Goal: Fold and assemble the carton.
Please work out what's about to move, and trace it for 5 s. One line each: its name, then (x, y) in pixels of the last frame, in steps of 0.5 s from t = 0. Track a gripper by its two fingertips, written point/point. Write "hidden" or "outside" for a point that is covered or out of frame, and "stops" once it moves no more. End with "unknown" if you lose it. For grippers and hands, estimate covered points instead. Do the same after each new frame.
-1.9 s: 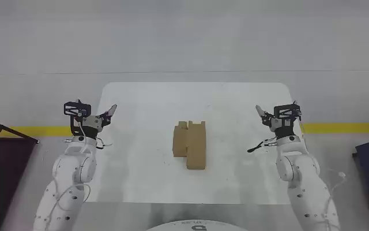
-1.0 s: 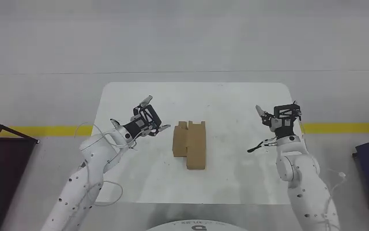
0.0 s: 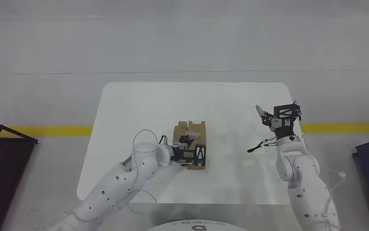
brown cardboard carton: (191, 144) (191, 143) (189, 140) (186, 132) (182, 123) (181, 118) (182, 117) (187, 120) (191, 122) (192, 123) (193, 124)
left gripper: (199, 135)/(196, 163) (201, 139)/(197, 163) (200, 139)/(197, 159) (194, 132)/(193, 148) (189, 125)/(188, 138) (188, 123)/(187, 132) (189, 125)/(188, 131) (191, 126)/(191, 132) (192, 127)/(193, 133) (193, 128)/(194, 134) (196, 131)/(196, 136)
right gripper: (257, 106)/(296, 101) (257, 106)/(296, 101) (257, 106)/(296, 101) (257, 106)/(296, 101) (257, 106)/(296, 101) (257, 106)/(296, 101) (255, 108)/(293, 102) (244, 121)/(277, 107) (234, 131)/(258, 117) (225, 132)/(239, 129) (219, 128)/(227, 132)

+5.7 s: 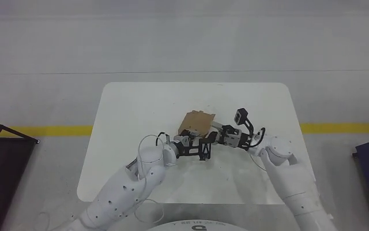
brown cardboard carton: (195, 126) (193, 127) (192, 128) (197, 124) (203, 118) (205, 115) (201, 117) (197, 118) (197, 120) (198, 121) (204, 115)
left gripper: (199, 135)/(199, 139) (200, 135)/(200, 140) (202, 136)/(201, 143) (195, 130)/(201, 144) (186, 122)/(200, 145) (183, 120)/(200, 144) (190, 127)/(201, 142) (197, 134)/(203, 140) (195, 131)/(202, 136) (196, 131)/(202, 135) (185, 126)/(193, 137)
right gripper: (210, 122)/(211, 136) (206, 128)/(208, 137) (205, 131)/(208, 136) (210, 130)/(212, 132) (215, 127)/(218, 126) (218, 126)/(221, 123) (215, 128)/(219, 124) (213, 129)/(217, 126) (211, 131)/(216, 128) (208, 134)/(212, 134) (214, 132)/(218, 132)

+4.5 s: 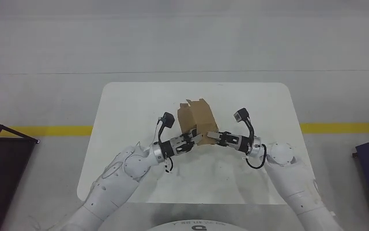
brown cardboard carton: (198, 121) (204, 115) (206, 118) (206, 118) (205, 122) (203, 129) (202, 136) (202, 130) (199, 125) (199, 122) (197, 125)
left gripper: (196, 131)/(202, 135) (185, 126)/(193, 137) (153, 115)/(170, 128) (141, 109)/(163, 121) (140, 108)/(163, 119) (142, 108)/(165, 120) (143, 108)/(166, 121) (148, 106)/(172, 123) (154, 105)/(179, 127) (161, 107)/(183, 133) (170, 113)/(193, 139)
right gripper: (208, 134)/(212, 134) (214, 132)/(218, 132) (219, 135)/(222, 135) (219, 136)/(222, 135) (219, 137)/(222, 136) (220, 140)/(222, 139) (221, 144)/(222, 142) (221, 141)/(223, 138) (217, 138)/(220, 134) (213, 136)/(217, 132) (210, 138)/(214, 134)

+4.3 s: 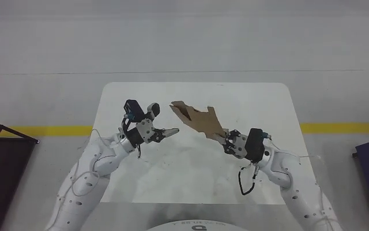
brown cardboard carton: (199, 121) (198, 124) (196, 126) (195, 128) (201, 124) (204, 121) (200, 120) (194, 120) (190, 121) stops
left gripper: (157, 105)/(179, 130) (166, 110)/(189, 137) (175, 116)/(199, 143) (181, 120)/(205, 146) (172, 106)/(195, 133) (162, 95)/(186, 126) (168, 99)/(188, 133) (182, 107)/(193, 146) (183, 110)/(193, 146) (184, 114)/(191, 136) (185, 115)/(190, 128)
right gripper: (214, 135)/(219, 132) (211, 137)/(215, 134) (208, 140)/(211, 136) (206, 141)/(209, 137) (208, 137)/(212, 133) (210, 135)/(213, 132) (207, 134)/(210, 132) (203, 133)/(206, 131) stops

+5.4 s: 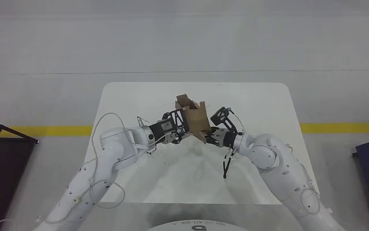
left gripper: (184, 112)/(193, 133) (190, 110)/(196, 139) (191, 114)/(195, 130) (191, 113)/(196, 122) (191, 108)/(198, 129) (184, 103)/(196, 138) (160, 94)/(182, 125) (153, 90)/(178, 117) (158, 93)/(183, 117) stops

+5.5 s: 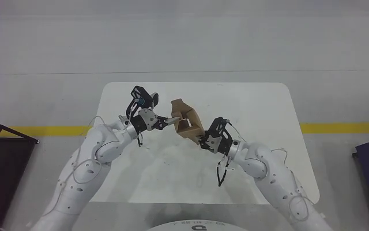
brown cardboard carton: (187, 121) (188, 122) (189, 123) (189, 125) (189, 126) (189, 126) (190, 124) (191, 125) (191, 126) (190, 130) (190, 133)
left gripper: (157, 94)/(181, 118) (159, 96)/(183, 120) (161, 97)/(184, 122) (153, 86)/(177, 112) (158, 84)/(181, 112) (172, 91)/(188, 122) (181, 98)/(191, 121) (178, 93)/(188, 122) (171, 86)/(184, 124) (181, 96)/(189, 132) (188, 102)/(192, 136)

